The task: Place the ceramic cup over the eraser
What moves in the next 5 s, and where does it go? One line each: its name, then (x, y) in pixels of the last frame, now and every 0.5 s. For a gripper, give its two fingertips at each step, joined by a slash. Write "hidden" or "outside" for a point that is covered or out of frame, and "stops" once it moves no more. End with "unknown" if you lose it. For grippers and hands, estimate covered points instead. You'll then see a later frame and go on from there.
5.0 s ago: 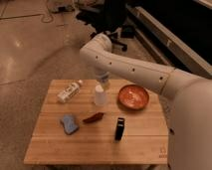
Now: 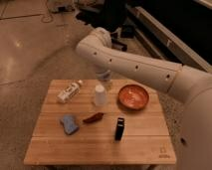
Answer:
robot's right gripper: (110, 92)/(103, 83) (114, 91)/(106, 82) (118, 91)/(109, 81) (117, 91)/(108, 82) (110, 90)/(102, 81) (113, 90)/(99, 76) (111, 90)/(97, 76) (110, 92)/(97, 80) (108, 94)/(98, 81) (106, 95)/(95, 82) (103, 96)/(92, 84)

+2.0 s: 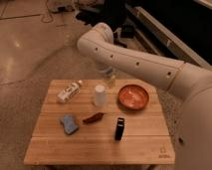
white ceramic cup: (100, 96) (100, 96) (100, 96) (100, 96) (100, 96) (100, 96) (100, 96) (102, 94) (103, 93) (105, 92) (106, 91)
robot's right gripper: (110, 90)/(102, 81) (113, 90)/(99, 76) (111, 90)/(97, 76) (110, 92)/(97, 80) (108, 94)/(98, 81) (106, 95)/(95, 82) (103, 96)/(92, 84) (99, 94)/(94, 89) (99, 91)/(94, 86) (99, 88)/(94, 83) (100, 89)/(95, 83)

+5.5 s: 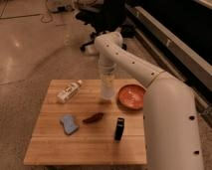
white ceramic cup: (108, 89) (110, 90) (112, 91) (114, 91) (117, 92) (119, 93) (122, 97) (125, 100) (126, 102) (127, 105) (128, 107)
robot's right gripper: (105, 86)/(100, 80) (101, 89)/(96, 82) (112, 91)/(107, 84) (110, 91)/(105, 84) (116, 92)/(111, 85) (118, 91)/(113, 83) (121, 92)/(115, 83) (124, 100)/(118, 91) (127, 100)/(121, 91) (126, 104)/(120, 95) (129, 106)/(121, 95)

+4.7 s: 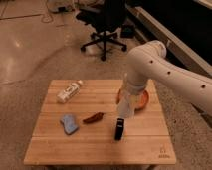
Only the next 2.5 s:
white ceramic cup: (127, 107) (129, 107) (128, 99) (125, 100) (122, 108) (119, 116)
robot's right gripper: (127, 105)/(120, 95) (127, 101)/(121, 93) (124, 88)/(123, 87) (123, 96)/(122, 95) (115, 107)/(114, 105) (114, 112)/(113, 110)

